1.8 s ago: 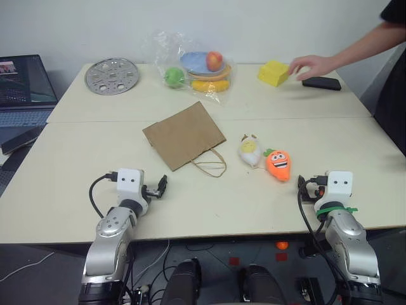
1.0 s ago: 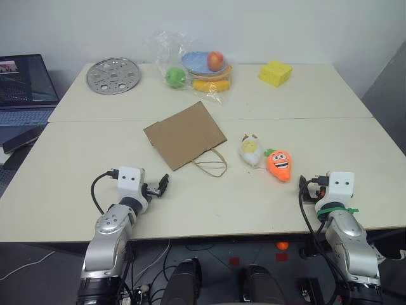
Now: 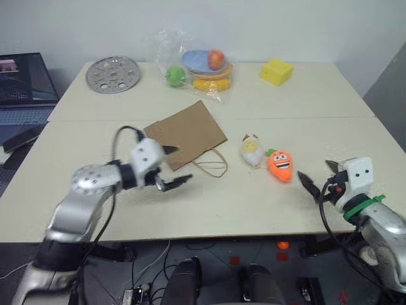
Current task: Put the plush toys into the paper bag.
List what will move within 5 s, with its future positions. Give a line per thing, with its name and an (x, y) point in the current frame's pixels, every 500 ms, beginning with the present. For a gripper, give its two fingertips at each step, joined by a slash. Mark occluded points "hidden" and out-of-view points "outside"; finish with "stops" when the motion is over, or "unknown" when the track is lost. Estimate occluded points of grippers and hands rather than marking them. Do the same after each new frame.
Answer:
brown paper bag: (185, 135) (185, 135) (185, 135) (187, 135) (188, 135) (183, 130) (180, 124) (182, 124) (184, 121) (188, 118) (190, 118)
orange carrot plush: (278, 165) (278, 165) (278, 165) (278, 165) (276, 163) (272, 162) stops
white and yellow plush: (250, 151) (250, 151) (250, 151) (250, 151) (248, 149) (244, 148) stops
left gripper: (179, 149)/(193, 175) (194, 150)/(204, 167) (210, 151)/(216, 158) (212, 131)/(216, 135) (209, 115)/(214, 119) (186, 80)/(189, 84) (160, 43)/(164, 47) (172, 57)/(175, 61) (186, 74)/(189, 77) (191, 78)/(194, 81) (191, 79)/(195, 82)
right gripper: (298, 171)/(325, 161) (282, 174)/(308, 160) (266, 176)/(290, 159) (240, 159)/(254, 148) (208, 146)/(214, 141) (197, 148)/(202, 144) (200, 150)/(205, 147) (198, 151)/(203, 147) (205, 131)/(211, 127) (240, 121)/(249, 116) (260, 154)/(274, 148)

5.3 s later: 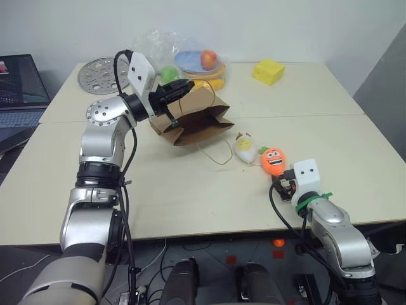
brown paper bag: (191, 118) (189, 119) (187, 120) (186, 123) (184, 128) stops
orange carrot plush: (273, 161) (255, 149) (230, 134) (207, 124) (188, 132) (190, 134) (186, 135) stops
white and yellow plush: (245, 148) hidden hidden hidden (241, 147) (241, 147) (241, 147) (241, 147) (242, 147) (246, 142) (227, 135)
left gripper: (192, 80)/(195, 83) (195, 80)/(198, 84) (199, 81)/(203, 84) (204, 82)/(208, 85) (211, 87)/(214, 90) (206, 90)/(210, 93) (200, 92)/(203, 95) stops
right gripper: (271, 174)/(289, 167) (259, 160)/(267, 155) (237, 144)/(243, 137) (214, 131)/(220, 123) (188, 137)/(196, 125) (197, 138)/(214, 122) (243, 143)/(270, 134) (239, 163)/(262, 153) (240, 159)/(254, 152) (248, 155)/(256, 149) (232, 146)/(240, 139)

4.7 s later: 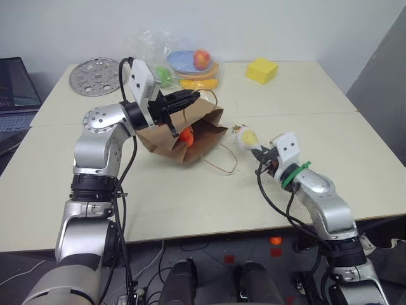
brown paper bag: (183, 130) (183, 130) (180, 122) (182, 129) (184, 133) (184, 133) (185, 133) (191, 130) (189, 133) (184, 136) (184, 135)
orange carrot plush: (186, 135) (186, 135) (185, 129) (184, 134) (183, 137) (184, 138) (184, 138) (195, 135) hidden hidden hidden
white and yellow plush: (247, 138) (214, 133) (199, 115) (201, 124) (201, 130) (201, 132) (202, 133) (209, 125) (202, 118) (194, 118) (193, 118)
left gripper: (197, 91)/(200, 95) (200, 90)/(204, 93) (204, 93)/(207, 97) (205, 93)/(208, 97) (207, 94)/(210, 97) (206, 95)/(209, 98) (205, 96)/(209, 99) (211, 84)/(214, 87) (205, 79)/(208, 82) (179, 90)/(187, 99) (148, 115)/(170, 129)
right gripper: (251, 151)/(259, 146) (219, 142)/(226, 135) (199, 123)/(206, 115) (202, 134)/(211, 122) (204, 148)/(218, 127) (207, 173)/(223, 155) (217, 174)/(227, 165) (232, 142)/(237, 139) (219, 123)/(224, 119) (199, 128)/(210, 113) (206, 133)/(222, 105)

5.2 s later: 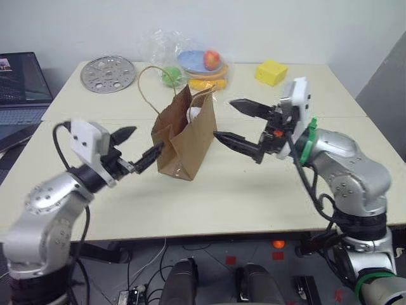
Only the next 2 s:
brown paper bag: (184, 135) (184, 135) (201, 140) (228, 149) (256, 157)
white and yellow plush: (193, 118) (193, 118) (212, 124) (243, 134) (273, 144)
left gripper: (136, 128)/(164, 143) (153, 144)/(185, 152) (169, 148)/(196, 154) (195, 147)/(210, 152) (220, 146)/(224, 150)
right gripper: (213, 133)/(230, 102) (225, 146)/(241, 118) (250, 147)/(267, 121) (285, 146)/(303, 121) (320, 146)/(339, 121)

